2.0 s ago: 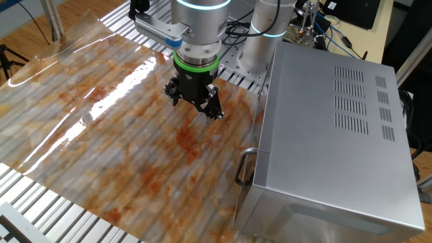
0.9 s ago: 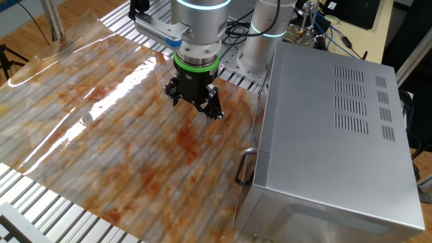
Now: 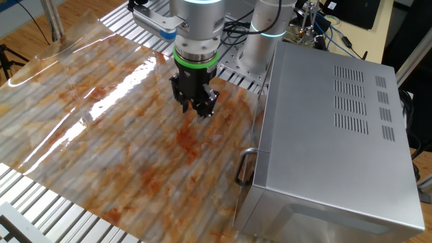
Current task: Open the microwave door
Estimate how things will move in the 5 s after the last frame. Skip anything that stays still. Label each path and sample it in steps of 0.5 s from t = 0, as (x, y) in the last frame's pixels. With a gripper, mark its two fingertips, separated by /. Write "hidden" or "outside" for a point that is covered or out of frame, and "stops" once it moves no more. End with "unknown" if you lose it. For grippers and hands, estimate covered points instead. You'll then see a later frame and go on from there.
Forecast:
gripper: (184, 113)/(199, 122) (188, 116)/(195, 120) (190, 118)/(192, 120) (191, 119)/(193, 121) (195, 126)/(198, 128) (199, 131)/(202, 133) (204, 135)/(207, 138) (209, 138)/(211, 141) (212, 141)/(214, 144) (215, 144)/(217, 147) (217, 148)/(219, 150)

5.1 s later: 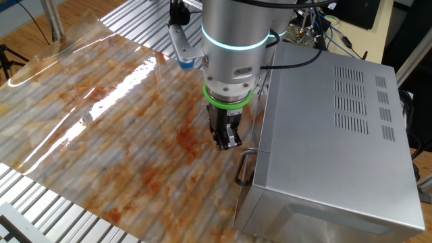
gripper: (218, 148)/(220, 151) (218, 148)/(220, 150) (218, 147)/(221, 150) (219, 146)/(221, 150) (217, 147)/(224, 159) (220, 149)/(228, 166) (224, 152)/(232, 169) (230, 154)/(237, 171) (236, 152)/(243, 170) (237, 149)/(244, 167) (238, 148)/(245, 167)

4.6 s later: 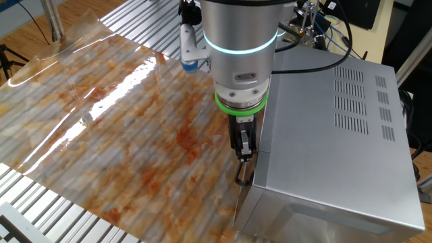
microwave door: (261, 122) (261, 122) (261, 122) (261, 122) (261, 122) (261, 122) (261, 122) (260, 125) (259, 130) stops
gripper: (238, 148)/(244, 167) (239, 148)/(245, 167) (239, 148)/(245, 167) (239, 148)/(246, 166) (239, 148)/(246, 166) (239, 148)/(246, 166) (240, 149)/(245, 166) (243, 158)/(246, 169) (245, 166)/(247, 173) (244, 166)/(247, 174) (239, 166)/(242, 175)

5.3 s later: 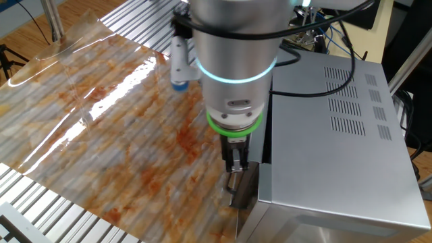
gripper: (234, 167)/(236, 174) (225, 166)/(226, 174) (221, 166)/(223, 174) (219, 165)/(220, 173) (215, 165)/(216, 173) (211, 161)/(214, 181) (210, 160)/(213, 182) (208, 159)/(211, 180) (206, 158)/(210, 178) (204, 157)/(209, 176) (201, 156)/(207, 174)

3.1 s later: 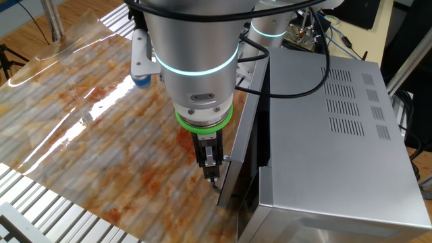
gripper: (210, 160)/(213, 182) (208, 159)/(211, 180) (205, 158)/(210, 178) (203, 157)/(208, 176) (201, 156)/(207, 174) (199, 155)/(206, 172) (197, 154)/(204, 170) (194, 153)/(203, 168) (194, 153)/(203, 167) (195, 154)/(207, 168) (178, 150)/(193, 159)

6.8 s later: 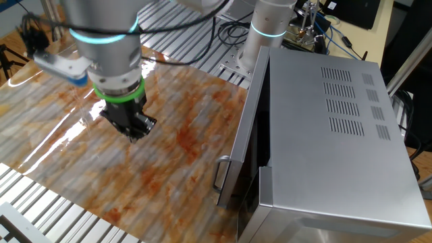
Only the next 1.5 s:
gripper: (130, 140)/(136, 143) (132, 152)/(136, 153) stops

